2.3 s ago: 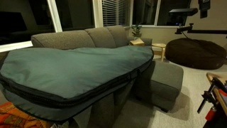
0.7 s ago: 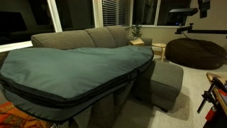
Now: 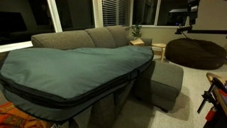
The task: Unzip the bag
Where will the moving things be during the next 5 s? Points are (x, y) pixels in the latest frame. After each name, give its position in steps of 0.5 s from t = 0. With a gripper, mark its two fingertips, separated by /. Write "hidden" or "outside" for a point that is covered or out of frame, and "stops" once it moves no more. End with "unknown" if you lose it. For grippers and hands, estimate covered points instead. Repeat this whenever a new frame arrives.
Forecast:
black two-finger gripper: (191, 25)/(194, 24) (182, 31)/(185, 30) (174, 35)/(178, 34) (168, 39)/(171, 38) (167, 41)/(170, 39) (162, 48)/(166, 47) (155, 56)/(160, 56) (148, 65)/(155, 65) (144, 70)/(151, 69) (141, 75)/(148, 73) (138, 79)/(145, 76)

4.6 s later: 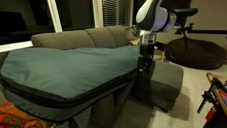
black two-finger gripper: (140, 76)/(148, 74) (137, 80)/(144, 77) (134, 82)/(141, 78) (133, 83)/(140, 78) (130, 83)/(138, 78) (128, 83)/(136, 79) (127, 82)/(136, 80) (126, 82)/(135, 80) (126, 81)/(135, 80) (127, 79)/(135, 79) (129, 79)/(136, 78)

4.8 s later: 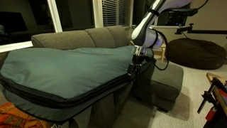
black zipper pull: (129, 77) (129, 77) (129, 77) (129, 77) (129, 77) (129, 78) (129, 79) (127, 81) (123, 84) (119, 86) (115, 88)
black two-finger gripper: (129, 78)/(135, 78) (130, 80)/(136, 79) (131, 82)/(136, 81) (130, 82)/(135, 80) (131, 82)/(134, 81) (131, 83)/(133, 82) (130, 83)/(132, 83) (128, 85)/(129, 84) (124, 87)/(125, 87) (120, 90)/(122, 89) (117, 92)/(119, 92)

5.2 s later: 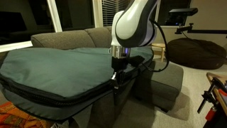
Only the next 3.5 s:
black zipper pull: (114, 89) (109, 91) (105, 93) (102, 95) (100, 96) hidden hidden hidden
black two-finger gripper: (115, 93)/(117, 92) (111, 96)/(113, 95) (107, 99)/(109, 98) (104, 100)/(106, 100) (102, 101)/(105, 101) (99, 111)/(102, 110) (93, 124)/(97, 123) (89, 127)/(94, 127)

